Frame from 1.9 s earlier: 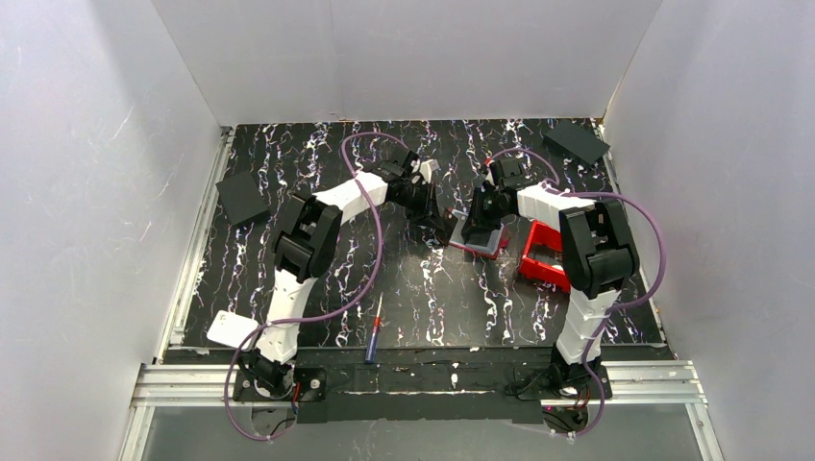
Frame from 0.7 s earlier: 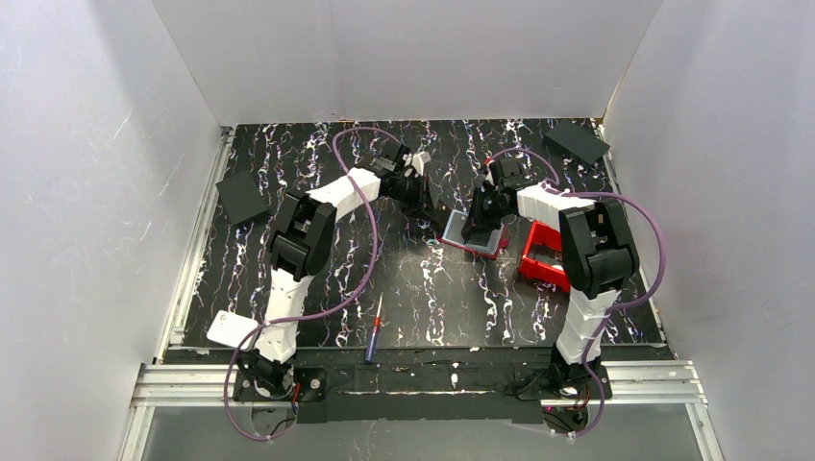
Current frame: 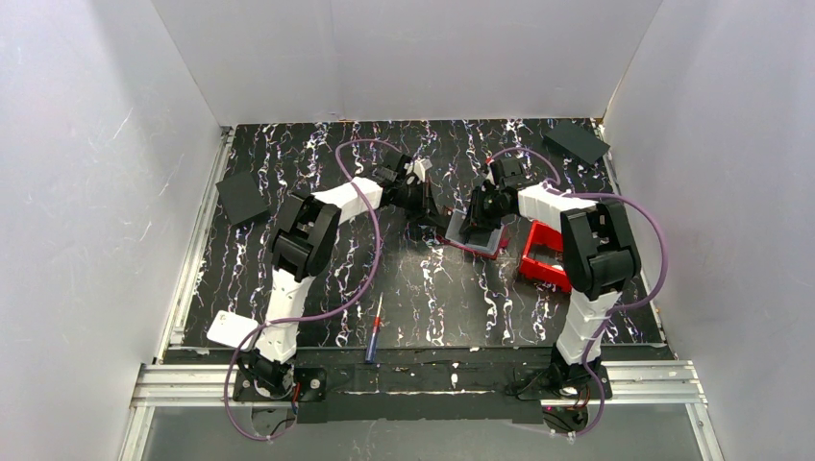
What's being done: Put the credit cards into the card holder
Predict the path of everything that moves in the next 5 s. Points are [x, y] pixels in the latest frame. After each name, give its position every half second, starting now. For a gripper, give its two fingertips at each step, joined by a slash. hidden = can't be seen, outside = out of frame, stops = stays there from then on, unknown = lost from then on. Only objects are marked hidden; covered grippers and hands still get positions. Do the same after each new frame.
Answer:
black credit card: [441, 223] [452, 223] [477, 234] [472, 234] [467, 234] [470, 231] stops
robot's left gripper: [445, 225]/[445, 225] [462, 227]/[462, 227] [478, 232]/[478, 232] [470, 231]/[470, 231] [464, 233]/[464, 233] [467, 236]/[467, 236] [470, 232]/[470, 232] stops
robot's right gripper: [461, 229]/[467, 231] [493, 212]/[504, 217] [496, 216]/[512, 222] [501, 230]/[508, 233] stops

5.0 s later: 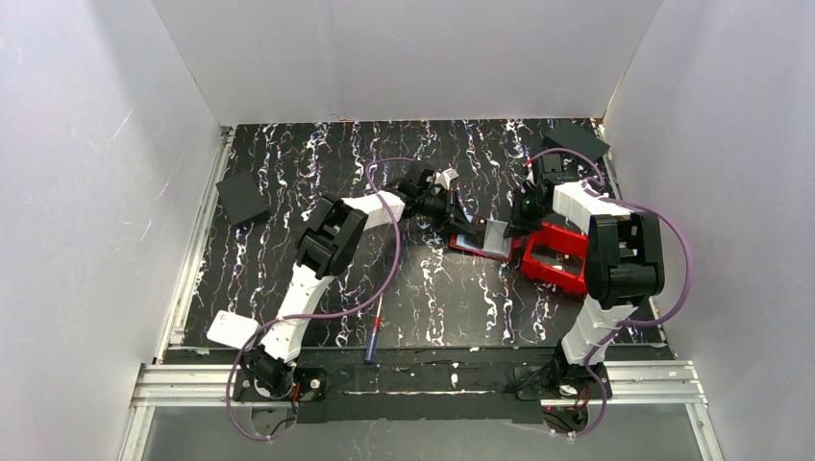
red card holder: [483, 239] [483, 239] [483, 239] [483, 239] [482, 239] [480, 239] [481, 243] [482, 245] [485, 247] [484, 246] [456, 245]
black credit card: [474, 230] [476, 232] [479, 234] [485, 235] [487, 236] [490, 237] [492, 240] [493, 242] [496, 245] [496, 244] [468, 244]
robot's left gripper: [475, 234]/[475, 234] [476, 234]/[476, 234] [481, 238]/[482, 237] [473, 238]/[485, 235] [473, 236]/[486, 233] [485, 230]/[496, 227] [482, 240]/[494, 237] [486, 245]/[498, 242] [488, 247]/[501, 243] [450, 227]/[464, 224] [410, 276]/[422, 270]
robot's right gripper: [504, 234]/[505, 234] [504, 234]/[505, 235] [502, 233]/[508, 235] [502, 233]/[510, 235] [500, 233]/[506, 234] [500, 233]/[504, 235] [497, 230]/[508, 236] [488, 232]/[495, 238] [489, 230]/[500, 238] [495, 229]/[508, 233] [472, 242]/[475, 243]

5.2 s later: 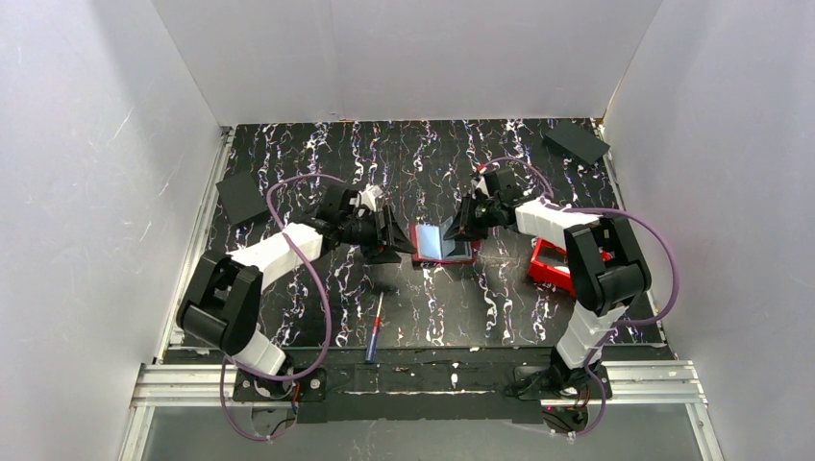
red card holder: [443, 245] [443, 245] [443, 245] [450, 245] [450, 245] [444, 245] [444, 245] [454, 243] [470, 240] [475, 240] [477, 240]
robot's left gripper: [403, 260]/[415, 253] [406, 256]/[417, 249] [410, 253]/[421, 246] [427, 245]/[437, 239] [460, 233]/[467, 229] [441, 230]/[450, 223] [403, 242]/[406, 238] [434, 244]/[436, 243] [457, 235]/[459, 234] [472, 230]/[474, 229] [476, 233]/[478, 232]
robot's right gripper: [445, 236]/[449, 237] [456, 238]/[463, 240] [459, 239]/[464, 240] [459, 239]/[464, 240] [482, 220]/[492, 223] [473, 230]/[495, 234] [454, 234]/[460, 235] [459, 235]/[465, 236] [485, 238]/[490, 238] [479, 238]/[484, 238] [485, 237]/[504, 239]

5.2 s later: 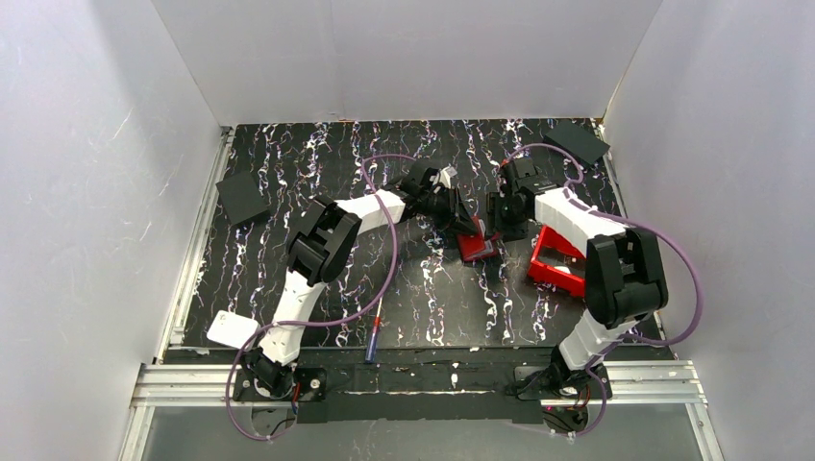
robot's right gripper: [484, 237]/[502, 239] [483, 233]/[492, 234] [483, 240]/[492, 242] [490, 243]/[491, 243] [492, 243]/[492, 243] [492, 243]/[492, 243] [491, 229]/[500, 230] [498, 219]/[504, 220] stops

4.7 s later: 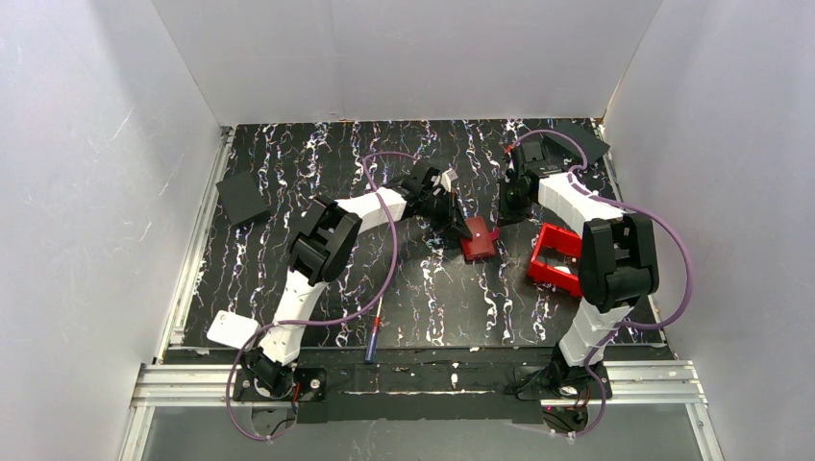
robot's right gripper: [499, 223]/[500, 223] [489, 224]/[489, 224] [478, 227]/[478, 227] [487, 226]/[489, 226] [495, 225]/[503, 226] [493, 226]/[502, 228] [490, 227]/[500, 228] [495, 227]/[497, 227] [497, 227]/[498, 227] [491, 227]/[491, 227] [484, 227]/[484, 227]

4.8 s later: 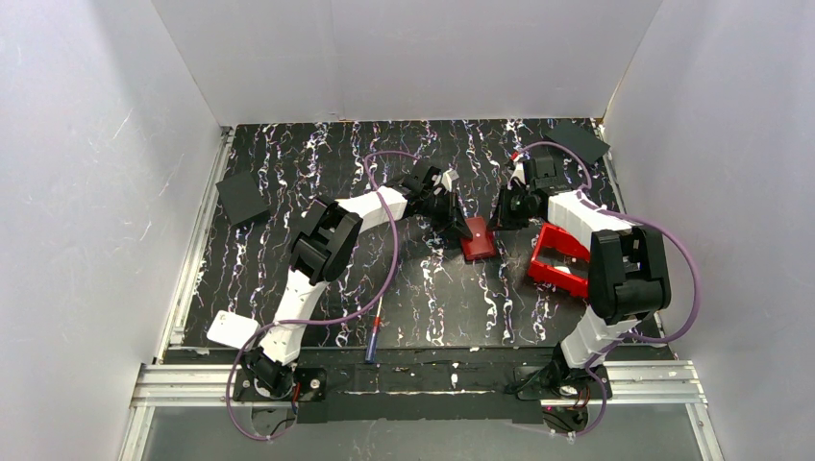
robot's right gripper: [489, 227]/[489, 227] [484, 227]/[484, 227] [480, 232]/[480, 232] [478, 234]/[478, 234] [474, 234]/[474, 234] [474, 235]/[474, 235] [475, 236]/[475, 236] [476, 237]/[476, 237] [484, 238]/[484, 238] [493, 237]/[493, 237] [493, 230]/[494, 231]

